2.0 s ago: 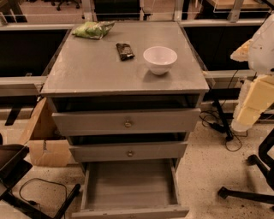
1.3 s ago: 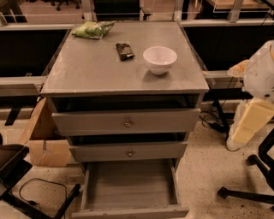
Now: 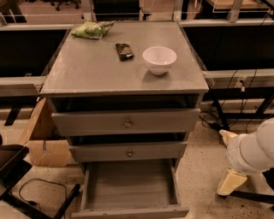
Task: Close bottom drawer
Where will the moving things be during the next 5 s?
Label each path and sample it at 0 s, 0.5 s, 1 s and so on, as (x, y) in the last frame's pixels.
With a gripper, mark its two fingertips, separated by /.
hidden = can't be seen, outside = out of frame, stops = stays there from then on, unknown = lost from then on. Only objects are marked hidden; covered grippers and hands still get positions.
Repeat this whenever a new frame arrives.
white robot gripper with yellow fingers: (220, 132)/(221, 193) (217, 135)/(217, 195) (212, 146)/(211, 202) (206, 162)/(205, 210) (199, 177)/(198, 217) (197, 180)/(192, 217) (196, 180)/(187, 217) (191, 191)/(185, 217) outside (165, 217)/(166, 217) (162, 217)/(162, 217)

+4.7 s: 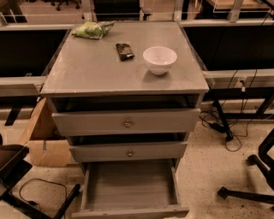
grey wooden drawer with knob: (131, 189) (131, 189) (131, 188) (131, 187) (131, 185) (131, 180) (131, 175) (131, 172) (130, 170) (130, 168) (130, 167)
white robot gripper with yellow fingers: (165, 217)/(166, 217) (160, 217)/(161, 217) (155, 217)/(156, 217) (151, 217)/(152, 217) (150, 216)/(150, 217) (148, 212)/(148, 216) (146, 207)/(146, 211) (144, 201)/(144, 205) (143, 198)/(144, 202) (143, 196)/(143, 200) (142, 194)/(142, 198)

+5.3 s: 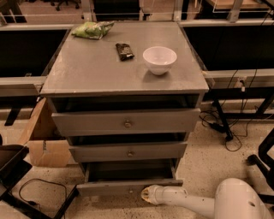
grey wooden drawer with knob: (130, 166) (130, 163) (130, 163) (130, 163) (130, 162) (130, 159) (130, 157) (130, 156) (130, 155) (130, 154) (130, 152)
white robot gripper with yellow fingers: (141, 193)/(142, 196) (140, 189)/(140, 193) (140, 189)/(140, 193) (140, 188)/(141, 201) (140, 186)/(141, 203) (140, 185)/(141, 201) (140, 183)/(142, 200) (142, 184)/(142, 189) (143, 181)/(144, 185) (145, 179)/(145, 182) (145, 177)/(146, 180)

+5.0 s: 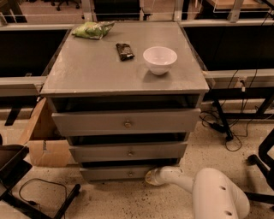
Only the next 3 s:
white robot gripper with yellow fingers: (145, 177)/(146, 180) (150, 182)/(151, 187) (155, 188)/(156, 194) (162, 195)/(163, 201) (171, 202)/(172, 207) (173, 200)/(174, 205) (179, 191)/(180, 197)

